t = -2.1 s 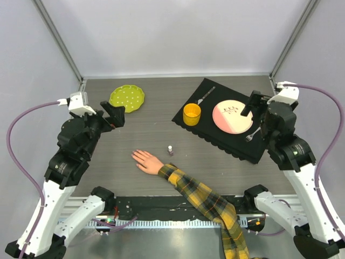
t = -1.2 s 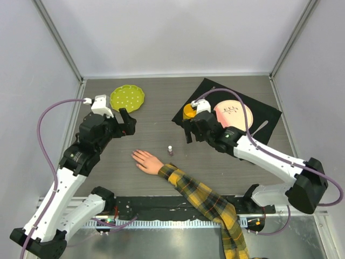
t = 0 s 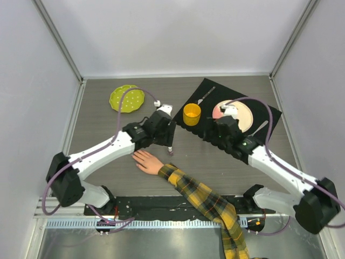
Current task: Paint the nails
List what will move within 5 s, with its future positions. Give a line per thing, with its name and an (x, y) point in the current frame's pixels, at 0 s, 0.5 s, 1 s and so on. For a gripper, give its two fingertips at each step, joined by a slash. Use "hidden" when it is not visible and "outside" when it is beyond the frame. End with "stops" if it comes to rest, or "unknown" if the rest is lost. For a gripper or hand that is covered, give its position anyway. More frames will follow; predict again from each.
purple nail polish bottle: (170, 153) (170, 153) (170, 153) (170, 153) (172, 151) (174, 159) (175, 167) (174, 166) (170, 159) (166, 146) (172, 148)
white nail polish brush cap: (170, 148) hidden hidden hidden hidden (170, 162) (172, 163) (170, 161) (166, 153) (164, 141) (170, 141)
robot's left gripper: (159, 137)/(171, 139) (167, 141)/(175, 144) (167, 144)/(175, 146) (167, 146)/(173, 148) (172, 148)/(173, 148) (169, 153)/(170, 154) (172, 164)/(172, 166) (173, 166)/(172, 168) (162, 142)/(169, 157) (150, 125)/(163, 132) (175, 132)/(180, 142)
robot's right gripper: (204, 133)/(223, 133) (210, 134)/(228, 135) (209, 136)/(228, 137) (208, 137)/(227, 137) (201, 144)/(219, 142) (179, 159)/(183, 148) (175, 175)/(172, 163) (174, 178)/(172, 171) (169, 165)/(169, 161) (164, 149)/(165, 145) (171, 153)/(171, 149)

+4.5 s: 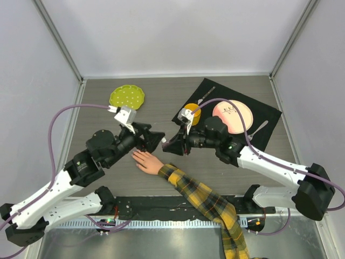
purple nail polish bottle: (166, 145) (173, 149) (177, 150) hidden (186, 125) (182, 140) (177, 155) (177, 153) hidden (182, 133) (176, 150)
white nail polish brush cap: (164, 140) (170, 141) (174, 141) hidden (185, 119) (181, 134) (176, 148) (176, 144) hidden (181, 127) (175, 143)
robot's left gripper: (152, 126)/(164, 133) (175, 132)/(181, 142) (181, 140)/(183, 143) (177, 122)/(180, 123) (171, 119)/(183, 122) (152, 122)/(166, 133) (175, 136)/(181, 149) (181, 136)/(182, 137) (179, 120)/(181, 120) (156, 119)/(176, 124) (167, 133)/(174, 141)
robot's right gripper: (164, 149)/(165, 146) (171, 153)/(171, 149) (174, 155)/(174, 151) (170, 135)/(173, 132) (177, 129)/(181, 127) (178, 143)/(181, 139) (174, 161)/(173, 157) (173, 148)/(174, 144) (177, 131)/(181, 129) (178, 134)/(181, 132) (172, 158)/(172, 154)

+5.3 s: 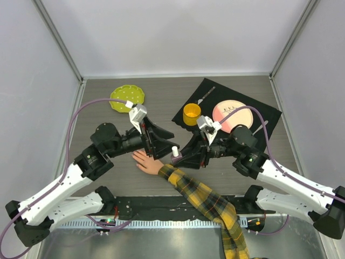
purple nail polish bottle: (177, 158) (179, 156) (177, 155) (177, 149) hidden (181, 133) (181, 148) (179, 151) (176, 135) (178, 131) (180, 140)
white nail polish brush cap: (175, 151) (178, 149) (175, 147) hidden hidden (180, 126) (179, 141) (177, 145) hidden (178, 127) (178, 133)
robot's left gripper: (174, 136)/(179, 146) (169, 134)/(173, 146) (180, 141)/(182, 150) (180, 137)/(181, 138) (174, 117)/(180, 117) (158, 122)/(170, 128) (177, 137)/(178, 144) (180, 142)/(179, 146) (178, 129)/(178, 129) (176, 122)/(177, 122) (168, 127)/(181, 137)
robot's right gripper: (174, 162)/(173, 157) (176, 161)/(176, 156) (173, 160)/(173, 155) (173, 150)/(174, 146) (174, 129)/(179, 127) (180, 138)/(183, 135) (177, 156)/(177, 152) (176, 157)/(175, 153) (173, 141)/(175, 137) (176, 133)/(180, 130) (179, 139)/(181, 135)

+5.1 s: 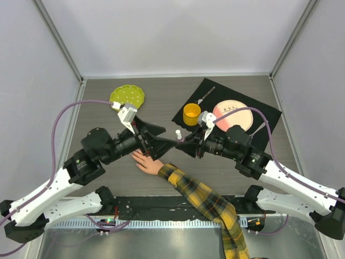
purple nail polish bottle: (181, 141) (177, 155) hidden hidden (184, 142) (180, 151) (176, 146) (175, 144) hidden (182, 132) hidden
white nail polish brush cap: (178, 134) (175, 148) (174, 135) (177, 128) (183, 135) (179, 145) (175, 142) (175, 139) hidden (179, 128) (177, 138)
robot's left gripper: (166, 130)/(177, 141) (174, 143)/(178, 154) (180, 142)/(181, 143) (181, 124)/(183, 125) (165, 123)/(177, 130) (176, 132)/(180, 138) (176, 135)/(179, 141) (176, 125)/(176, 125) (180, 120)/(181, 120) (165, 123)/(179, 130) (168, 142)/(176, 151)
robot's right gripper: (177, 145)/(179, 141) (173, 160)/(172, 155) (172, 153)/(172, 148) (176, 134)/(180, 132) (181, 145)/(183, 141) (176, 156)/(177, 151) (173, 151)/(174, 147) (171, 139)/(174, 136) (177, 132)/(181, 129) (175, 141)/(178, 138) (169, 162)/(170, 157)

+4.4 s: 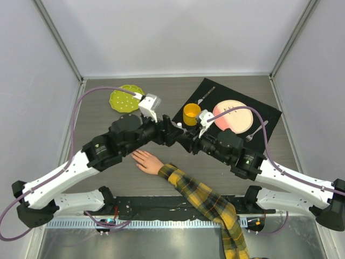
purple nail polish bottle: (182, 132) hidden hidden (176, 149) (177, 148) (176, 153) (175, 157) stops
white nail polish brush cap: (180, 126) (177, 136) (175, 146) (174, 141) (174, 142) (174, 148) (172, 151) hidden hidden hidden (172, 155)
robot's left gripper: (170, 124)/(183, 130) (165, 137)/(174, 146) (178, 147)/(181, 152) (178, 142)/(180, 144) (172, 135)/(183, 142) (158, 128)/(171, 136) (163, 137)/(172, 147) (170, 145)/(178, 155) (172, 149)/(177, 154) stops
robot's right gripper: (176, 138)/(180, 134) (169, 159)/(170, 155) (172, 161)/(172, 156) (172, 155)/(173, 150) (173, 152)/(174, 148) (173, 158)/(174, 153) (173, 162)/(174, 157) stops

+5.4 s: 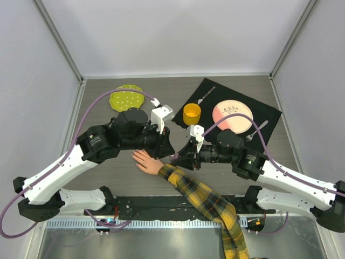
purple nail polish bottle: (175, 158) (174, 151) (174, 147) (175, 145) (183, 146) (188, 143) (189, 140) (190, 136) stops
white nail polish brush cap: (171, 154) (170, 147) (169, 141) (165, 138) hidden hidden hidden hidden hidden hidden hidden
robot's left gripper: (172, 149)/(174, 151) (169, 142)/(172, 143) (168, 135)/(171, 136) (163, 132)/(166, 132) (145, 131)/(148, 131) (124, 155)/(127, 154) (126, 160)/(129, 159) (128, 161)/(131, 160) (130, 161)/(133, 160) stops
robot's right gripper: (172, 162)/(173, 157) (171, 155)/(173, 151) (172, 150)/(175, 146) (172, 149)/(175, 145) (179, 151)/(182, 147) (186, 145)/(190, 141) (185, 143)/(189, 139) (186, 140)/(190, 136) stops

